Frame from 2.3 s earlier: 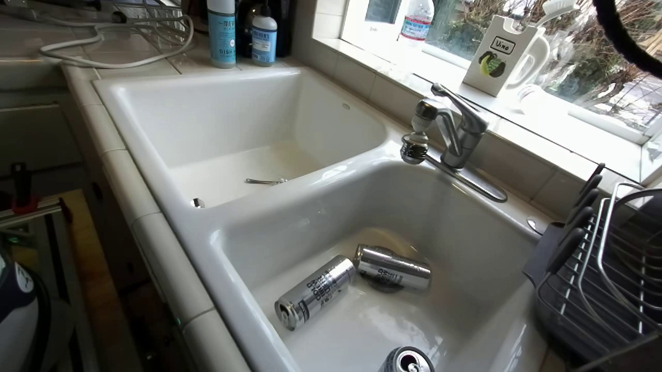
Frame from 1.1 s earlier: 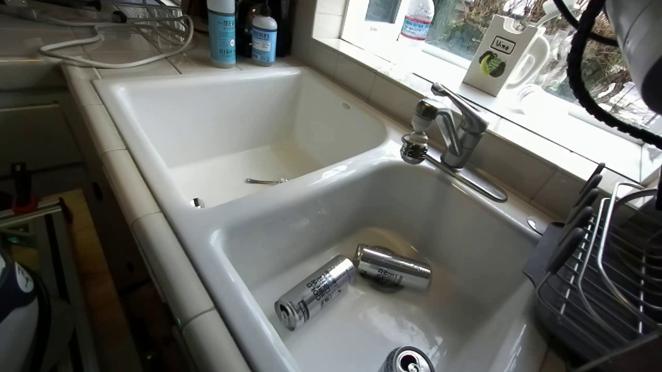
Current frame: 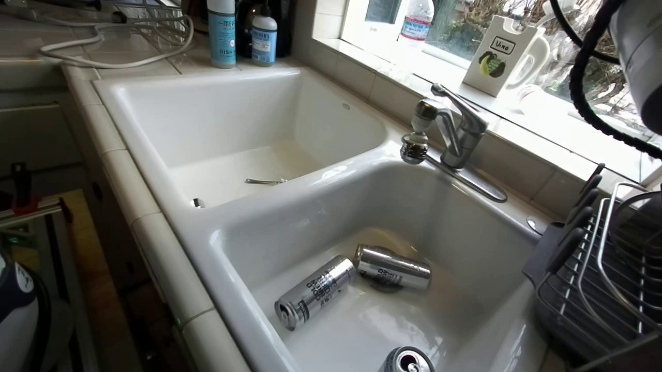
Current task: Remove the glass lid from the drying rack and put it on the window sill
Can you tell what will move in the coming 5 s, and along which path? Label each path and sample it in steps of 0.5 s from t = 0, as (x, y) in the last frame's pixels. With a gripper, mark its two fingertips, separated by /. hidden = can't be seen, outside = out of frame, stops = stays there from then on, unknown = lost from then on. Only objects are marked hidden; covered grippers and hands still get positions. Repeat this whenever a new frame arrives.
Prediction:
glass lid: (658, 238) (660, 209) (660, 203) (638, 132) (600, 100) (559, 80) (520, 86) (495, 94) (484, 99) (475, 103) (475, 103)
gripper: outside outside outside outside (584, 59)/(570, 61) (565, 56)/(554, 58) (530, 71)/(521, 73) (503, 74)/(495, 77) (490, 78)/(483, 80) (483, 85)/(477, 88) (486, 82)/(477, 85)

